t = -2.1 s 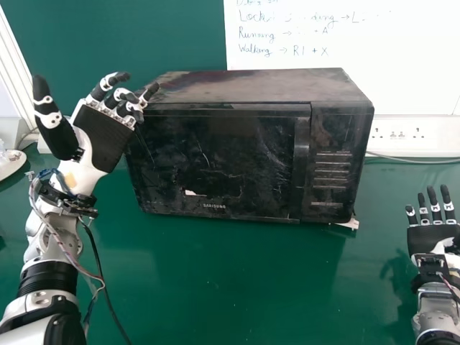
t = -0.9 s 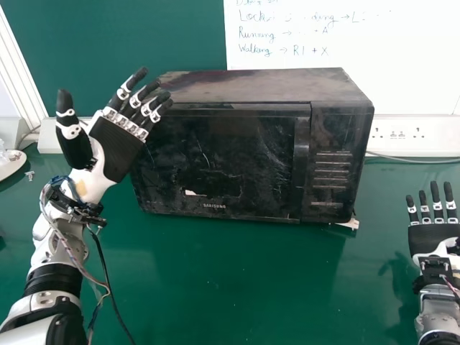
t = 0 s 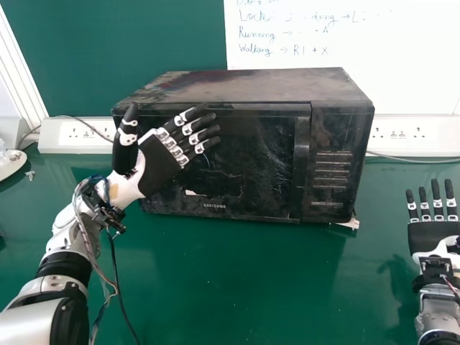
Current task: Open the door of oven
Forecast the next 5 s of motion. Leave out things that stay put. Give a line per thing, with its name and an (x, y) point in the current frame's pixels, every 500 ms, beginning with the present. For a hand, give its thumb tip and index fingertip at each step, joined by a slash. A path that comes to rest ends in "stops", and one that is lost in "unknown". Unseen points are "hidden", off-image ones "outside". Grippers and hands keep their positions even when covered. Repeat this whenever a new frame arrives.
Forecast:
left robot hand: (134, 103)/(206, 106) (153, 104)/(218, 110) (172, 105)/(230, 113) (184, 109)/(237, 119) (201, 113)/(246, 126) (208, 109)/(250, 124) (211, 105)/(251, 123) (228, 104)/(262, 127) (251, 111)/(281, 135) (270, 122)/(294, 148) (274, 123)/(297, 150)

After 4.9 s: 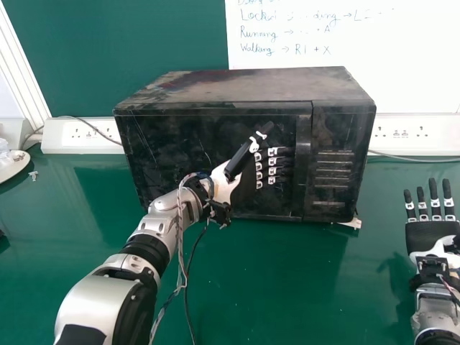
black microwave oven door: (216, 162) (216, 162) (216, 162) (217, 162) (220, 162) (222, 163) (225, 164) stops
left robot hand: (272, 123)/(295, 149) (282, 122)/(303, 151) (293, 123)/(310, 152) (301, 122)/(314, 153) (304, 122)/(316, 153) (307, 123)/(319, 154) (314, 125)/(326, 158) (315, 126)/(328, 159) (314, 126)/(328, 160) (311, 127)/(328, 163) (308, 128)/(327, 165)

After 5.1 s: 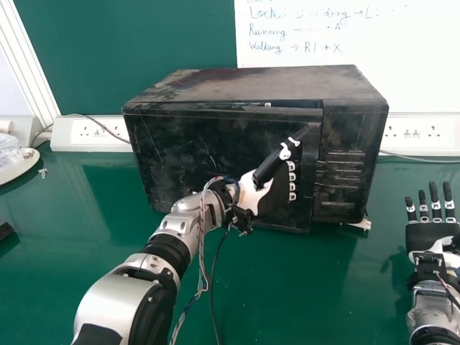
black microwave oven door: (225, 167) (224, 169) (223, 171) (221, 174) (218, 178) (214, 183) (210, 186) (205, 191) (199, 197) (195, 199) (191, 200)
left robot hand: (307, 129)/(327, 165) (301, 131)/(326, 170) (296, 136)/(328, 175) (293, 141)/(332, 180) (290, 150)/(336, 192) (279, 160)/(331, 205) (267, 162)/(320, 213) (248, 175)/(304, 231) (228, 191)/(285, 252) (213, 197)/(272, 262) (196, 199)/(259, 263)

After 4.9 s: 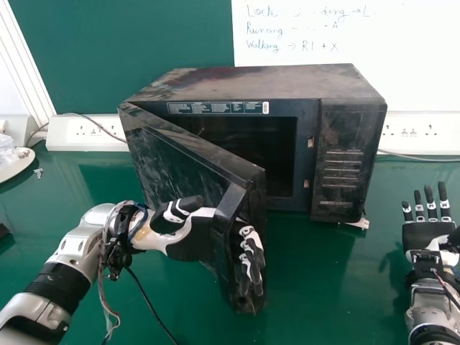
black microwave oven door: (193, 200) (184, 201) (180, 203) (175, 206) (168, 209) (152, 215) (140, 217) (136, 219) (118, 225) (97, 232) (81, 236)
left robot hand: (203, 200)/(263, 266) (168, 195)/(242, 254) (155, 192)/(225, 259) (138, 202)/(208, 270) (120, 208)/(185, 278) (79, 234)/(140, 290) (43, 232)/(117, 287) (16, 253)/(123, 288) outside outside outside
right robot hand: (459, 230)/(441, 182) (459, 233)/(443, 183) (459, 234)/(443, 182) (459, 234)/(443, 183) (459, 238)/(446, 180) (459, 240)/(448, 181) (459, 240)/(449, 180) (459, 239)/(450, 182) (459, 241)/(453, 182) (459, 243)/(457, 181) (459, 244)/(459, 181)

